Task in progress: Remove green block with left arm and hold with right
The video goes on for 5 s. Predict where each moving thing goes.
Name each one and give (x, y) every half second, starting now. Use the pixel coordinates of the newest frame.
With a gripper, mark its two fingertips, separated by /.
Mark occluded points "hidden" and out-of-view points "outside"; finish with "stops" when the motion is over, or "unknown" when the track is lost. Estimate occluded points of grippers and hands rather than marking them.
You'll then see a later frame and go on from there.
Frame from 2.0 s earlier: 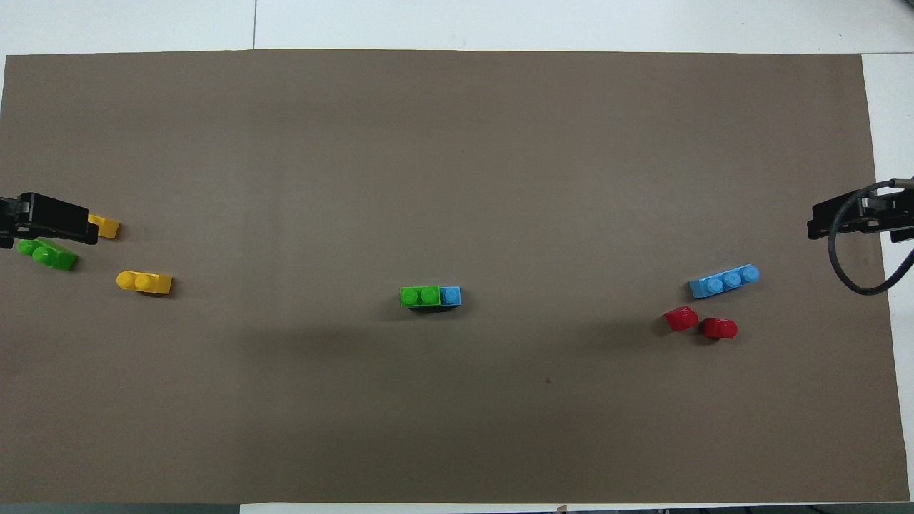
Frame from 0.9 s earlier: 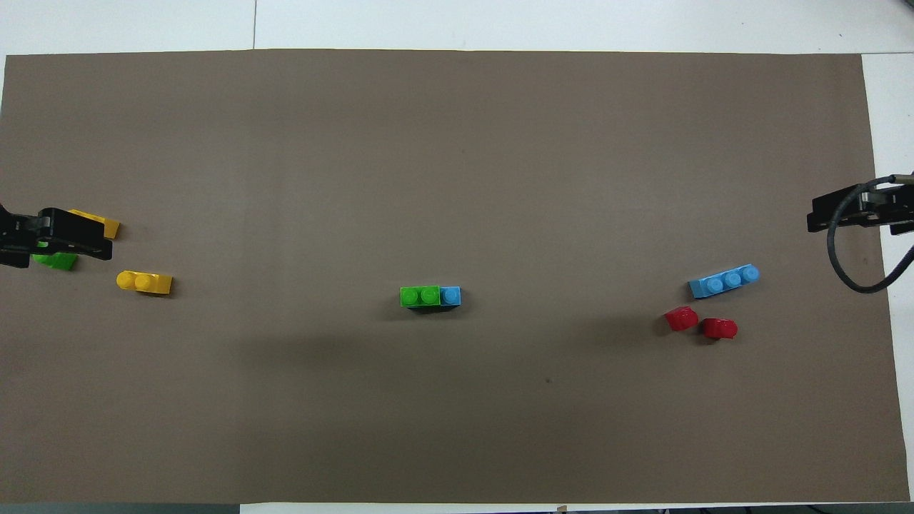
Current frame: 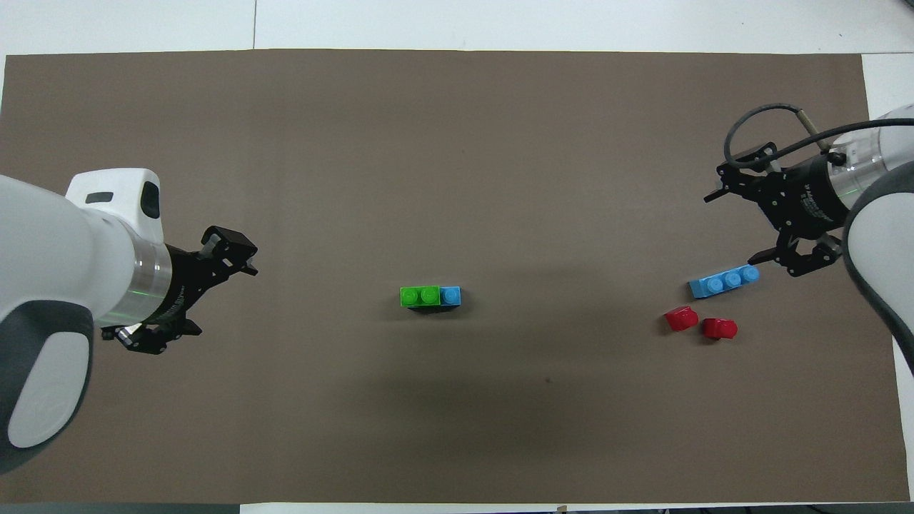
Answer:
robot's left gripper: (244, 267)/(192, 321) (296, 282)/(258, 345) (339, 279)/(331, 347) (383, 283)/(383, 346) (398, 274)/(406, 330) (401, 267)/(411, 321) (401, 264)/(411, 316) stops
robot's right gripper: (755, 255)/(713, 199) (654, 258)/(637, 195) (583, 268)/(578, 208) (529, 295)/(523, 238) (486, 309)/(483, 255) (468, 316)/(466, 264) (460, 317)/(458, 267) (455, 323)/(453, 274) (454, 317)/(453, 275) (451, 306)/(451, 285) (450, 305)/(450, 286)

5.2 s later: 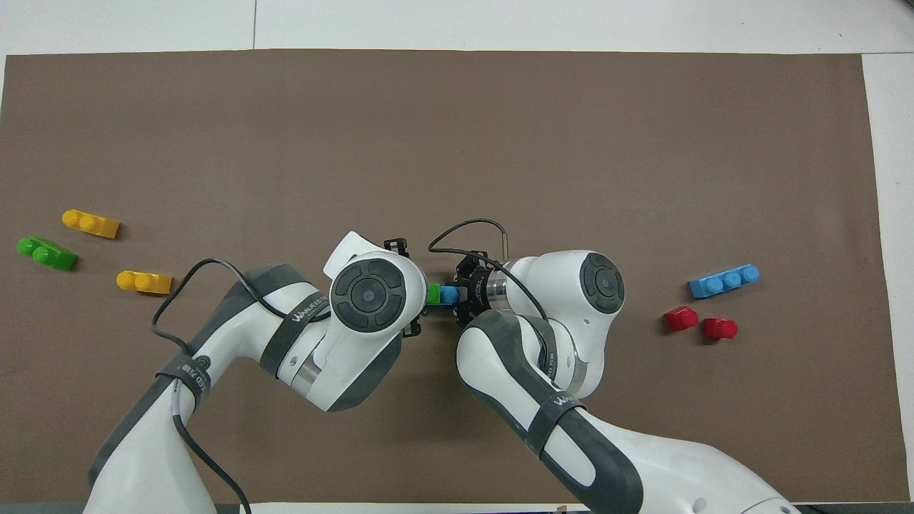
green block: (420, 296) (423, 288) (420, 281) (375, 266) (313, 248) (252, 230) (194, 229) (173, 227) (180, 227) (179, 220) (176, 217)
long blue block: (431, 296) (433, 290) (432, 290) (477, 273) (542, 250) (607, 227) (655, 225) (673, 232) (674, 241) stops
robot's left gripper: (402, 259)/(411, 307) (410, 276)/(413, 296) (408, 274)/(411, 294) (379, 251)/(383, 272) (320, 230)/(322, 251) (239, 212)/(238, 233) (184, 211)/(176, 231) (171, 208)/(161, 226) (178, 209)/(167, 224) (175, 201)/(165, 217) (174, 198)/(163, 217)
robot's right gripper: (450, 305)/(450, 286) (453, 299)/(453, 281) (452, 297)/(453, 279) (451, 299)/(452, 281) (506, 262)/(504, 242) (614, 232)/(610, 212) (674, 232)/(671, 213) (689, 239)/(686, 220) (688, 248)/(685, 230) (686, 251)/(682, 231) (701, 247)/(692, 201)

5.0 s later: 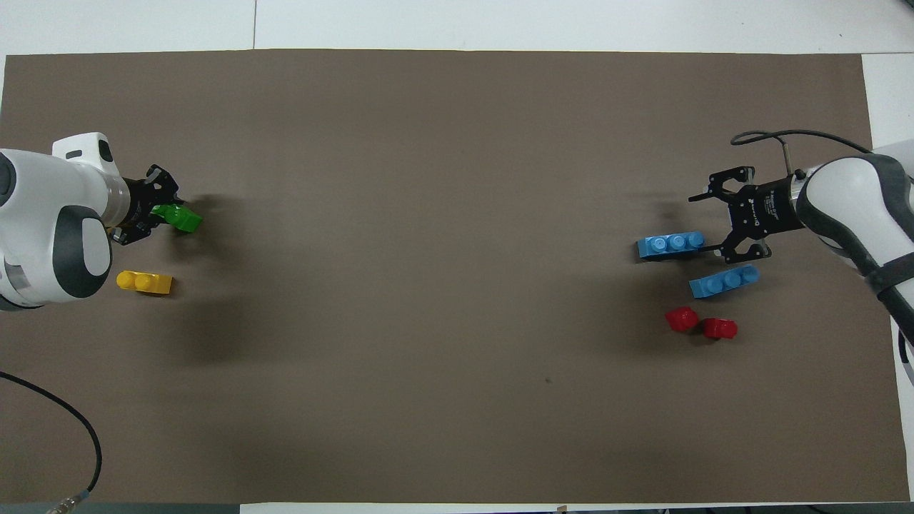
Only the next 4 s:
robot's left gripper: (174, 198)/(163, 216) (176, 180)/(149, 221) (162, 171)/(124, 212) (129, 177)/(75, 215) (112, 215)/(38, 233) (102, 229)/(25, 243) (104, 235)/(27, 244) stops
robot's right gripper: (700, 248)/(691, 202) (722, 243)/(709, 187) (777, 238)/(734, 188) (820, 258)/(749, 237) (840, 241)/(764, 238) stops

